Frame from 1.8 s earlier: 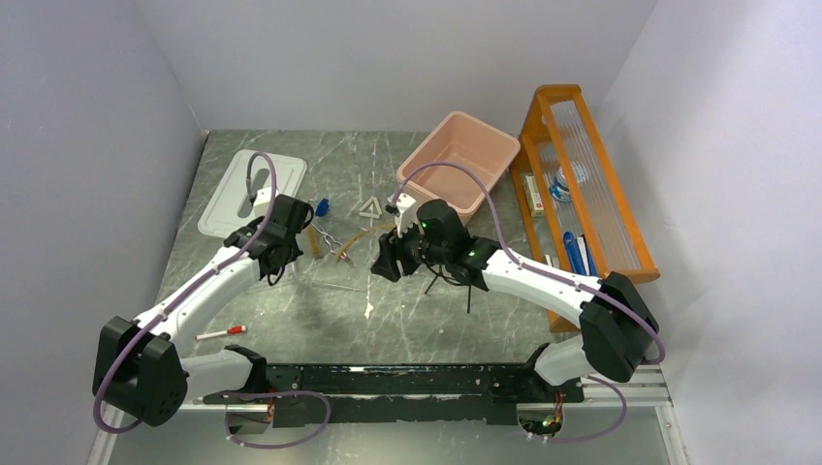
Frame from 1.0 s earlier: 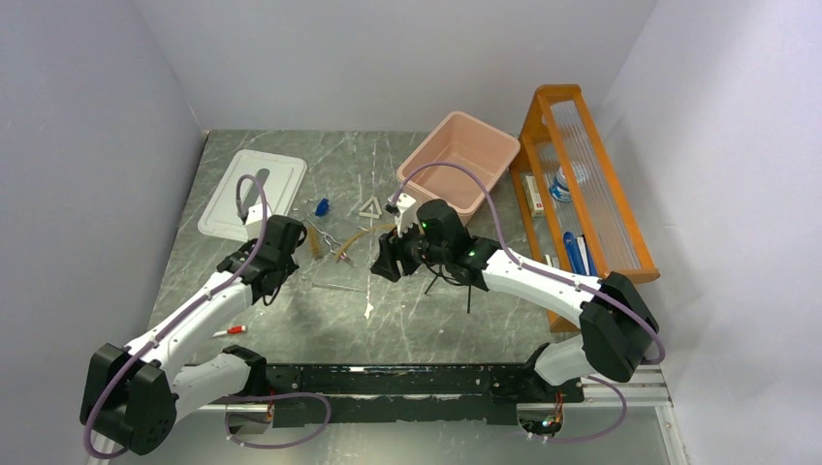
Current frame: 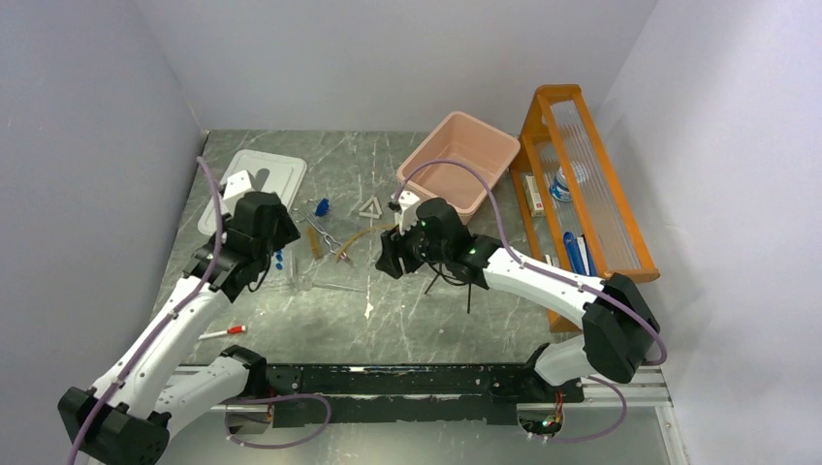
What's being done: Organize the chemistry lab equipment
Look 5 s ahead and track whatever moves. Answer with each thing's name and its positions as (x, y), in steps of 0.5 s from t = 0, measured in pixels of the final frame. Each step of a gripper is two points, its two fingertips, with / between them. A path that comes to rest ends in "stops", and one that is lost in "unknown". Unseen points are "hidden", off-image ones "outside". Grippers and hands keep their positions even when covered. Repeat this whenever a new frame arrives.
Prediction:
black wire tripod stand: (453, 277) (453, 277) (453, 277) (453, 277) (453, 277) (448, 275) (446, 219) (450, 130) (458, 150) (453, 154) (454, 147)
robot's left gripper: (262, 235)/(289, 223) (287, 213)/(320, 205) (300, 209)/(334, 205) (305, 213)/(338, 211) (306, 222)/(336, 220) (305, 225)/(335, 223) (302, 220)/(332, 218) (305, 202)/(335, 199) (318, 186)/(347, 182) (328, 175)/(357, 172) (334, 169)/(363, 166)
robot's right gripper: (377, 265)/(392, 253) (369, 222)/(389, 212) (408, 216)/(434, 210) (464, 265)/(496, 269) (466, 276)/(483, 281) (466, 276)/(468, 276) (447, 225)/(449, 226) (472, 125)/(474, 125) (470, 147)/(472, 148) (470, 153)/(472, 153) (463, 146)/(474, 149)

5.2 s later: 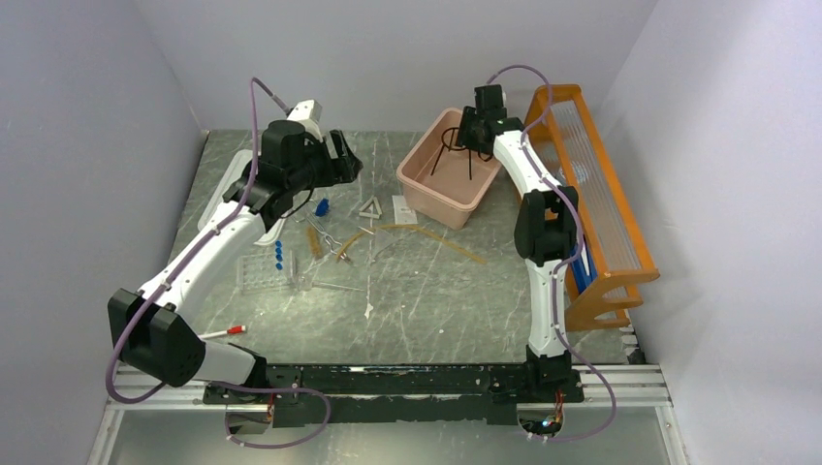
graduated cylinder with blue base: (315, 207) (315, 207) (315, 207) (315, 207) (319, 214) (318, 208) (315, 135) (429, 99) hidden hidden hidden
robot's left gripper: (333, 167)/(362, 165) (307, 160)/(340, 158) (250, 159)/(287, 147) (220, 157)/(260, 141) (223, 161)/(263, 146) (228, 162)/(268, 148) (228, 162)/(268, 148) (234, 161)/(274, 149) (244, 161)/(283, 151) stops
robot's right gripper: (459, 144)/(476, 148) (459, 107)/(480, 111) (363, 184)/(382, 176) (336, 224)/(351, 212) (337, 232)/(346, 222) (334, 224)/(339, 219) (317, 160)/(323, 156) (425, 120)/(433, 122) (471, 137)/(478, 141) (472, 170)/(478, 173) (465, 183)/(473, 188)

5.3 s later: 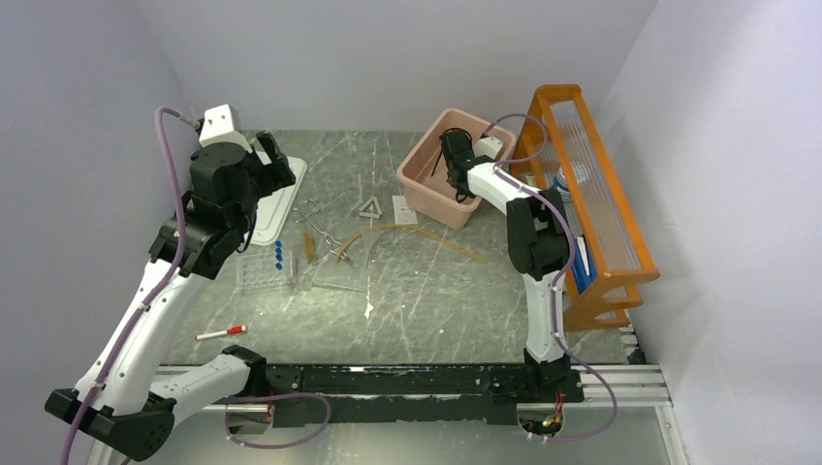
clear glass test tube: (338, 286) (338, 286) (338, 286) (338, 286) (338, 286) (338, 286) (337, 284) (353, 236) (415, 154) hidden hidden
robot's left gripper: (246, 167)/(285, 156) (254, 168)/(293, 158) (275, 180)/(314, 170) (217, 150)/(263, 136) (233, 147)/(278, 135) (244, 139)/(289, 130) (246, 139)/(290, 131) (247, 140)/(291, 132) (264, 142)/(305, 138) (276, 153)/(316, 151) (275, 161)/(316, 158)
robot's right gripper: (463, 183)/(473, 189) (462, 150)/(477, 158) (414, 166)/(434, 164) (333, 269)/(346, 253) (325, 292)/(332, 279) (323, 288)/(327, 279) (325, 283)/(325, 282) (336, 240)/(337, 239) (395, 150)/(397, 150) (467, 140)/(469, 141) (468, 157)/(470, 158)

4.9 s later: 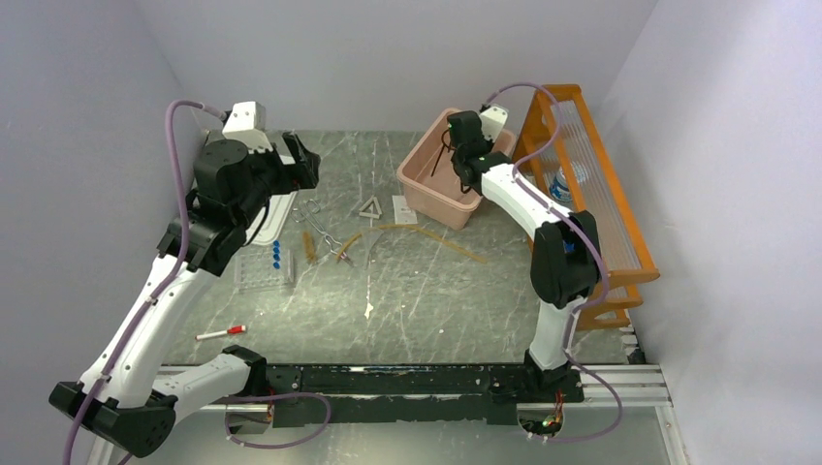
tan bristle test tube brush: (307, 241) (307, 241) (307, 241) (307, 241) (307, 241) (307, 241) (307, 241) (308, 241) (314, 234) (353, 199) (439, 159)
robot's left gripper: (278, 159)/(318, 156) (271, 162)/(313, 159) (271, 164)/(312, 161) (272, 165)/(313, 160) (266, 167)/(306, 160) (245, 163)/(287, 152) (249, 169)/(290, 158) (254, 172)/(294, 162) (255, 174)/(294, 163) (250, 174)/(289, 163) (257, 177)/(297, 168)
robot's right gripper: (469, 155)/(471, 155) (466, 180)/(468, 181) (466, 187)/(470, 189) (466, 176)/(475, 182) (447, 133)/(465, 141) (330, 201)/(345, 198) (303, 227)/(311, 226) (298, 231)/(308, 230) (306, 227)/(306, 227) (328, 173)/(328, 173) (453, 129)/(454, 130)

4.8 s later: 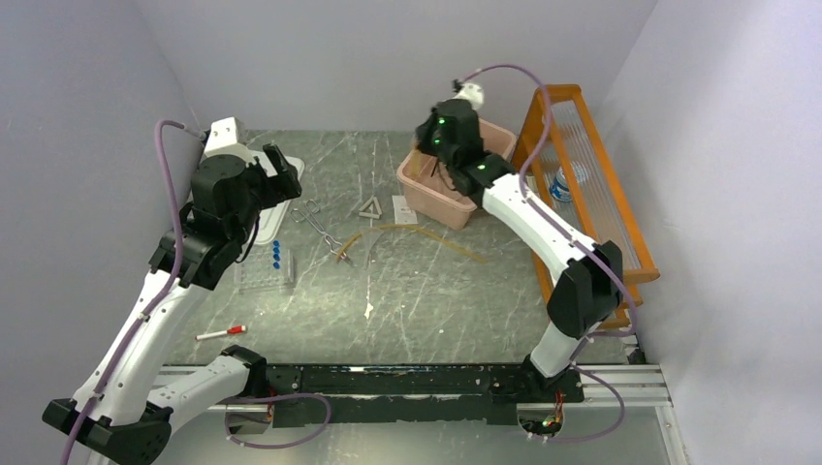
tan bristle test tube brush: (416, 150) (459, 177) (459, 191) hidden hidden hidden (469, 191) hidden hidden (469, 191) hidden
small clear funnel: (371, 235) (371, 235) (371, 235) (371, 235) (371, 235) (371, 235) (371, 230) (371, 217) (371, 204) (416, 148) (428, 178)
robot's left gripper: (255, 177)/(295, 168) (259, 176)/(299, 167) (261, 177)/(300, 168) (262, 177)/(302, 168) (270, 183)/(309, 174) (265, 183)/(303, 173) (266, 184)/(304, 174) (268, 184)/(305, 174) (270, 184)/(306, 175) (310, 175)/(342, 178) (331, 184)/(361, 189)
robot's right gripper: (418, 130)/(418, 130) (473, 151)/(473, 151) (472, 176)/(474, 177) (472, 169)/(479, 172) (420, 150)/(439, 152) (368, 216)/(388, 212) (357, 238)/(372, 229) (357, 248)/(357, 247) (371, 206)/(371, 206) (423, 134)/(424, 134) (433, 170)/(434, 170)

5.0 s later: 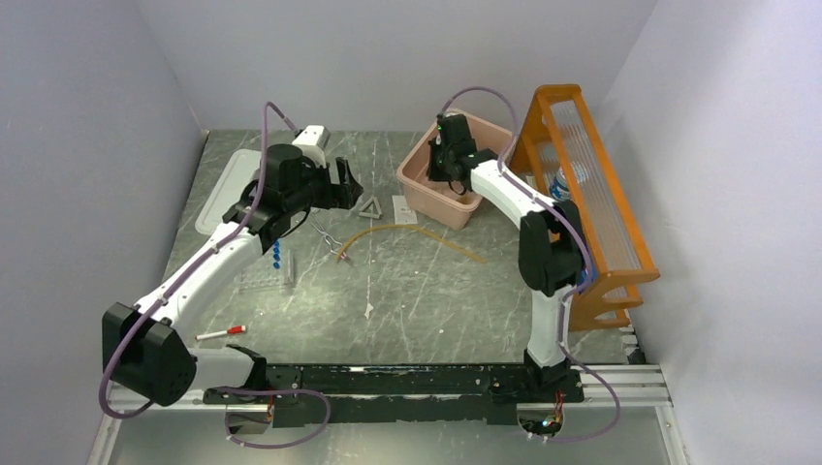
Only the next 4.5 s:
white clay triangle: (370, 209) (370, 209) (370, 209) (370, 209) (370, 209) hidden hidden (357, 188) (371, 148) (409, 164)
robot's left gripper: (332, 185)/(363, 189) (344, 199)/(371, 204) (337, 197)/(365, 199) (309, 193)/(337, 190) (286, 197)/(317, 191) (286, 199)/(317, 193) (285, 199)/(316, 193) (271, 189)/(304, 181) (270, 186)/(302, 177) (279, 187)/(311, 179)
robot's right gripper: (431, 174)/(431, 174) (418, 179)/(425, 179) (416, 164)/(434, 164) (368, 164)/(379, 160) (362, 204)/(375, 197) (357, 222)/(367, 213) (360, 219)/(360, 218) (342, 199)/(343, 199) (383, 124)/(384, 124) (425, 143)/(426, 142)

